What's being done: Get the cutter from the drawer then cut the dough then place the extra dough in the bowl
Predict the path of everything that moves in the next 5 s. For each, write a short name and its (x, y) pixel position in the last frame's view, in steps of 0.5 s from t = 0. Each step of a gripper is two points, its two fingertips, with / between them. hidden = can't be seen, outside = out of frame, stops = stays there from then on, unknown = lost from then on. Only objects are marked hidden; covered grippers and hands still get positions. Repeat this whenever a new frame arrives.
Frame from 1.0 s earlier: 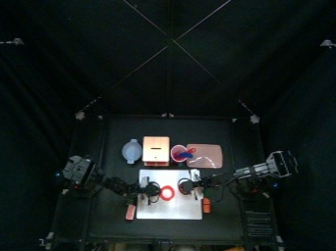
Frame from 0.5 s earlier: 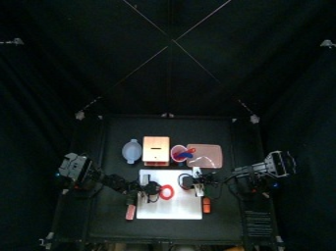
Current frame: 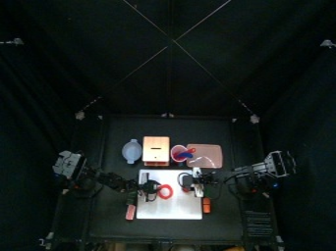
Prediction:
red dough ring: (165, 192) (165, 192) (165, 192) (165, 192) (165, 191) (165, 185) (159, 170) (140, 153) (133, 152) (133, 154) (131, 152)
robot's left gripper: (160, 180)/(160, 190) (162, 177)/(162, 187) (166, 180)/(165, 189) (166, 180)/(165, 189) (166, 181)/(164, 188) (166, 175)/(165, 183) (157, 163)/(158, 171) (135, 142)/(138, 149) (130, 147)/(133, 154) stops

